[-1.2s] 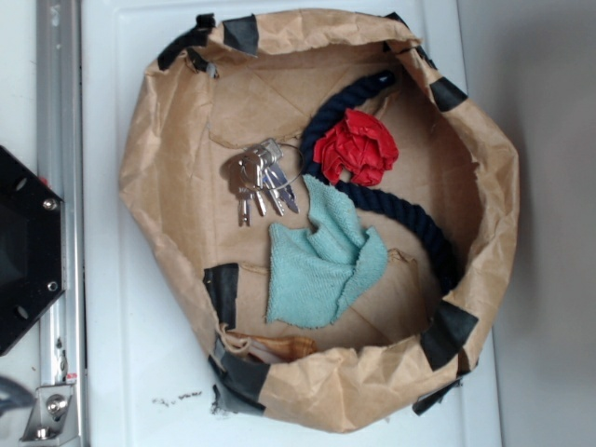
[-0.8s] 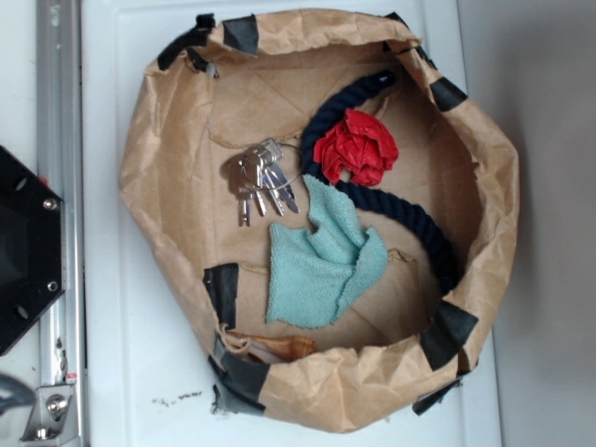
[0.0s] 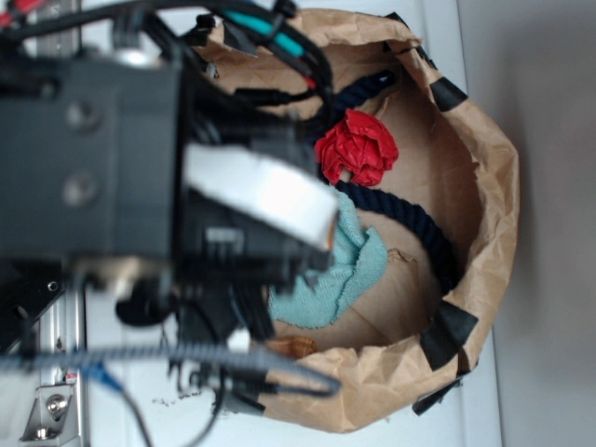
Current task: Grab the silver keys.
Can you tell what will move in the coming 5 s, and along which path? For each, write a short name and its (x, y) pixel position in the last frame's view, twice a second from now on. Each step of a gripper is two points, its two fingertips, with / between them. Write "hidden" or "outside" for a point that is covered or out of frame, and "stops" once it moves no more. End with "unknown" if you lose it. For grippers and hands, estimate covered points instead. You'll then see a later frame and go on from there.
silver keys: hidden hidden hidden hidden hidden (267, 180) (267, 180) (268, 180) (269, 180) (271, 172) (273, 132)
black robot gripper: (250, 312)/(250, 172) (263, 247)/(268, 112) (271, 234)/(277, 112) (273, 229)/(277, 112) (275, 229)/(278, 116) (279, 236)/(280, 127) (286, 227)/(283, 134) (288, 210)/(284, 143) (288, 192)/(286, 153) (288, 167)/(286, 151) (282, 120)/(280, 103)

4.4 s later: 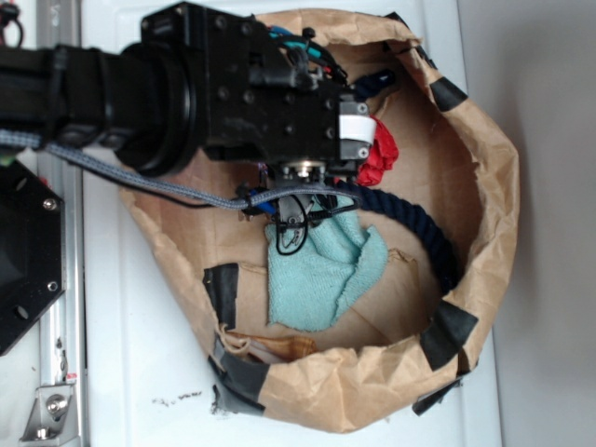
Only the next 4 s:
silver keys: (270, 180) (272, 140) (275, 101) hidden hidden hidden hidden (349, 247) hidden
black robot gripper: (289, 177)/(287, 160) (283, 129)/(281, 113) (277, 82)/(276, 65) (296, 169)/(297, 152) (300, 209)/(302, 192) (283, 176)/(285, 159) (313, 213)/(317, 196) (364, 269)/(367, 252) (343, 287)/(346, 270)

